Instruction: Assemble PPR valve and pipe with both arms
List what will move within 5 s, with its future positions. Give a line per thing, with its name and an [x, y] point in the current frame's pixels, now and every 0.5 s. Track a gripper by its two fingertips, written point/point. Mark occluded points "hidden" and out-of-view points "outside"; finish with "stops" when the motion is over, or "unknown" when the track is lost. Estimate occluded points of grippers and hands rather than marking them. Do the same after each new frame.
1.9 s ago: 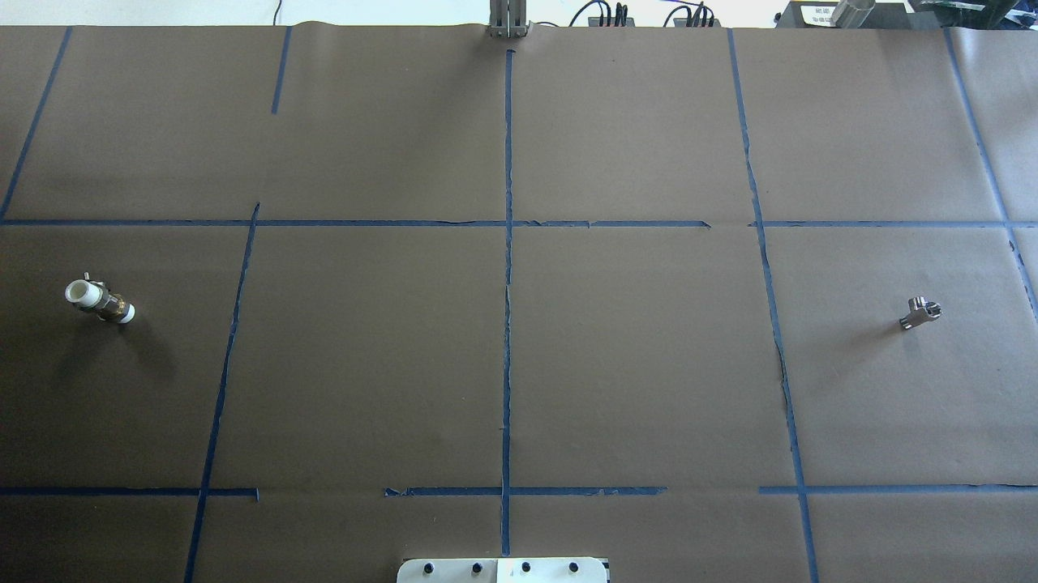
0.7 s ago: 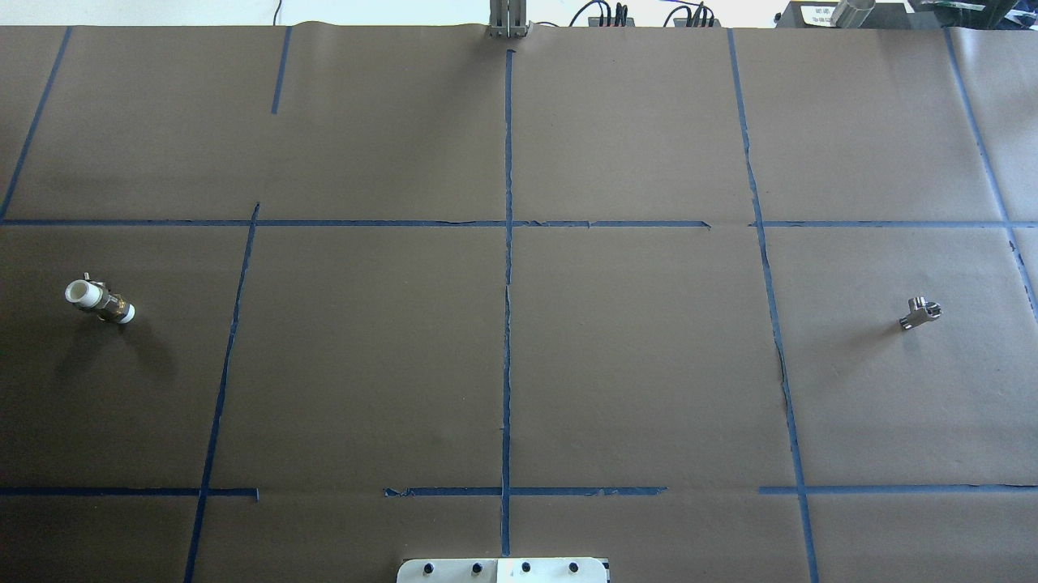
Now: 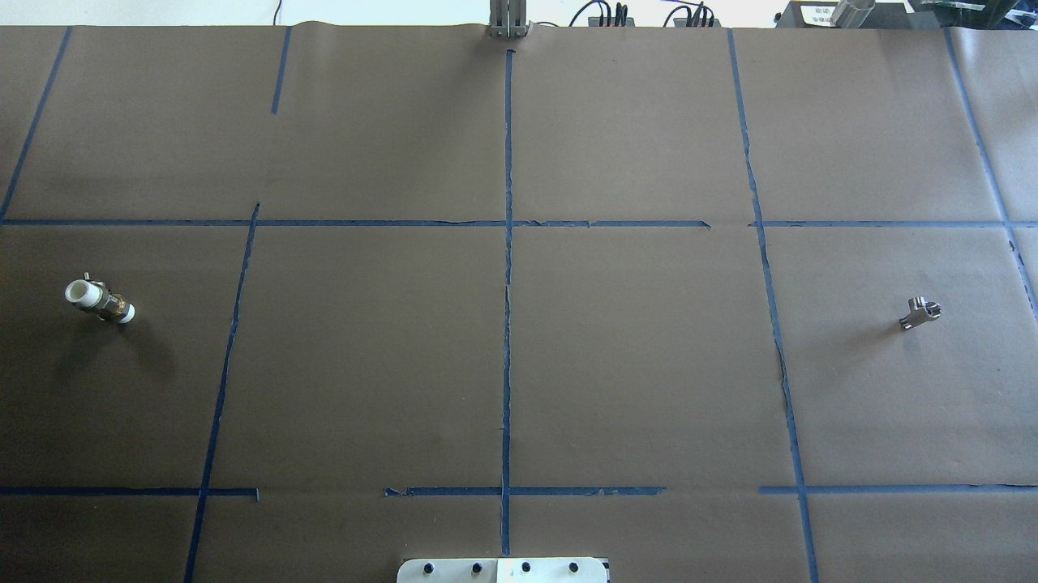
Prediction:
white PPR valve with metal body: [101, 301] [101, 301] [101, 301] [101, 301] [101, 301] [101, 301] [102, 300] [129, 289] [216, 286] [338, 294] [459, 302]
robot's left gripper: outside outside outside/[54, 266] [35, 284]/[96, 293] [49, 289]/[108, 298] [57, 290]/[110, 298] [75, 293]/[102, 297] [93, 282]/[116, 285] [216, 270]/[240, 270] [367, 294]/[392, 292] [488, 300]/[513, 296]

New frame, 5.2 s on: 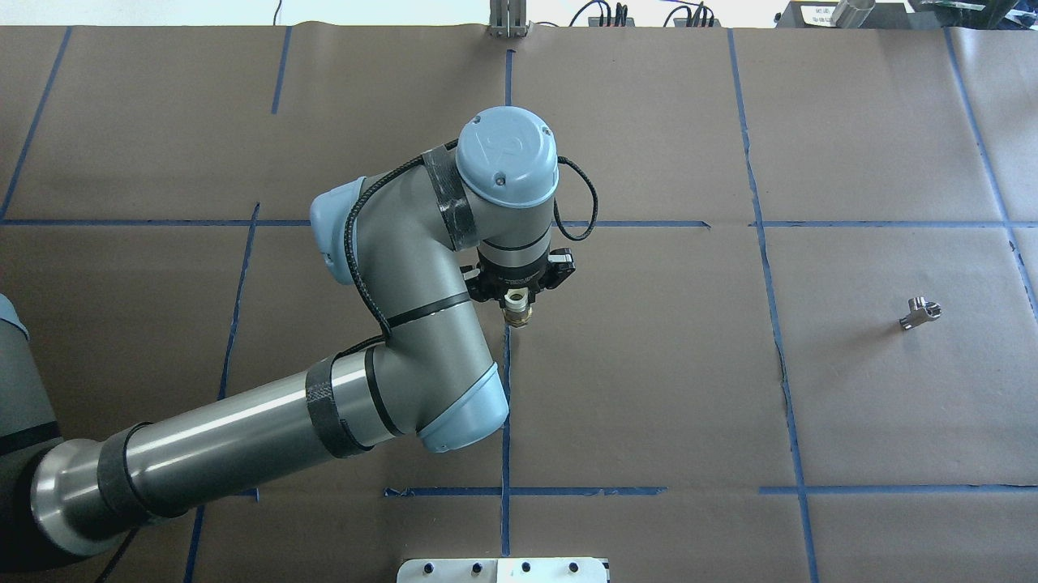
robot's left gripper: [503, 300]/[528, 296] [498, 303]/[523, 298] [493, 304]/[517, 300] [482, 304]/[518, 298] [467, 293]/[531, 284] [365, 270]/[431, 272] [170, 226]/[236, 244] outside outside outside outside
robot's right gripper: outside outside outside outside outside outside outside outside [966, 235]/[1031, 236] [935, 274]/[999, 273] [919, 291]/[981, 287]

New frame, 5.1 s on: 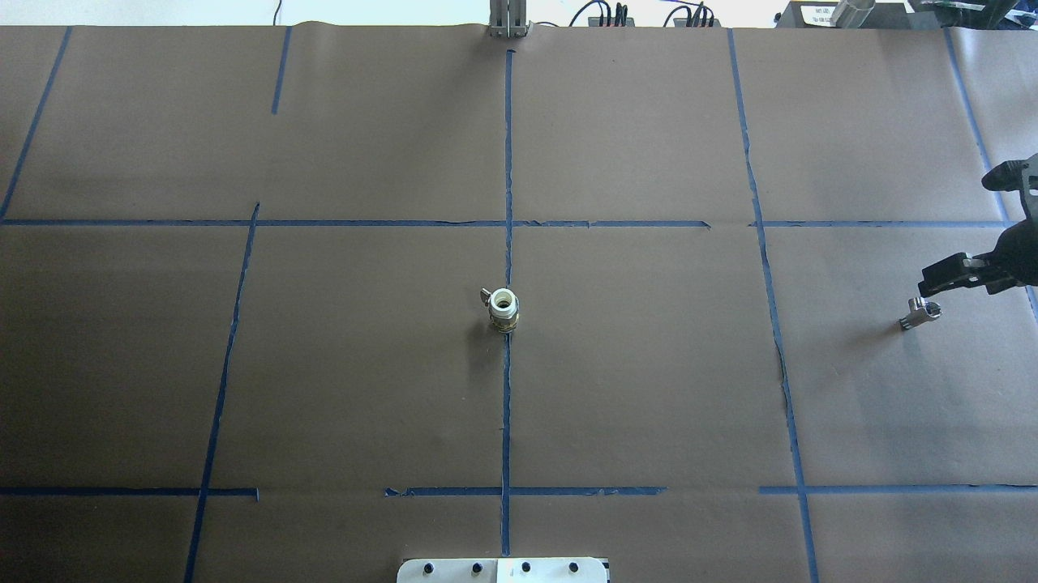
small chrome pipe fitting: [920, 313] [920, 313] [920, 313] [919, 313] [918, 313] [906, 283] [848, 236] [741, 224] [617, 239] [537, 259] [501, 280]
robot's right gripper: [918, 293]/[979, 289] [904, 303]/[960, 297] [897, 312]/[952, 305] [897, 318]/[948, 311] [908, 317]/[925, 315] [903, 299]/[919, 297] [852, 236]/[871, 236] [712, 216]/[732, 222] [590, 238]/[608, 249] [507, 250]/[524, 262] [493, 274]/[509, 286]

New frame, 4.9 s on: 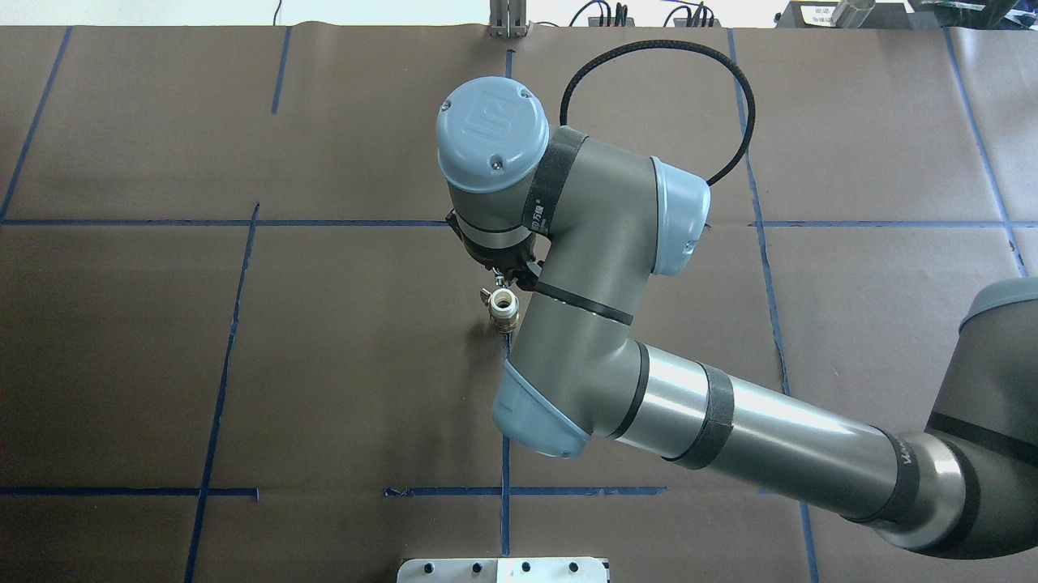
robot's right gripper: [493, 269]/[509, 281] [495, 283]/[511, 294] [493, 289]/[509, 301] [493, 295]/[509, 307] [495, 300]/[511, 311] [497, 299]/[513, 310] [485, 290]/[524, 314] [490, 244]/[550, 276] [616, 156]/[681, 178] [808, 151]/[877, 152] [1008, 205]/outside

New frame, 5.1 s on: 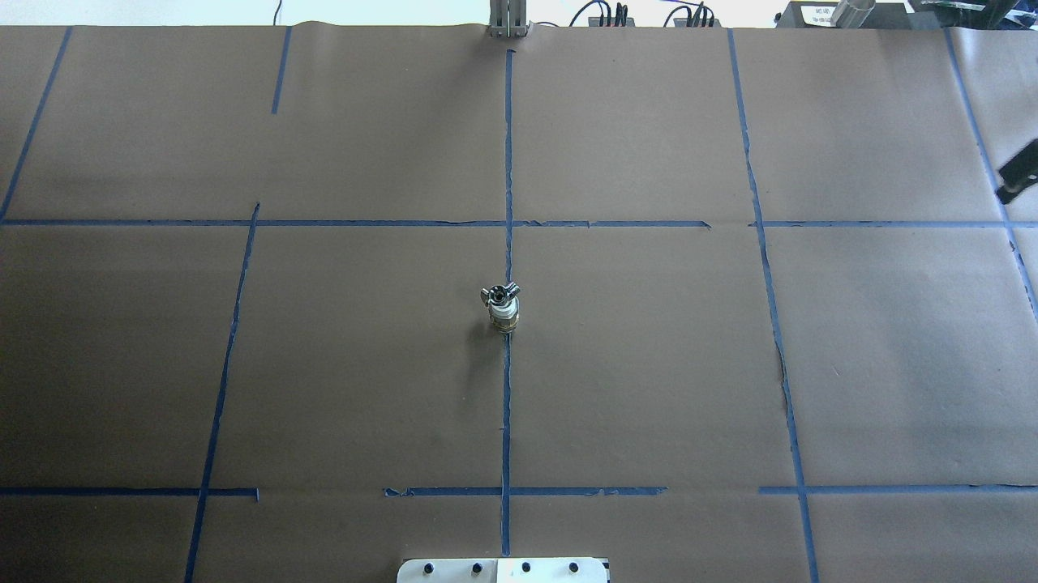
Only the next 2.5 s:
robot's right gripper: [1035, 216]/outside outside outside stops

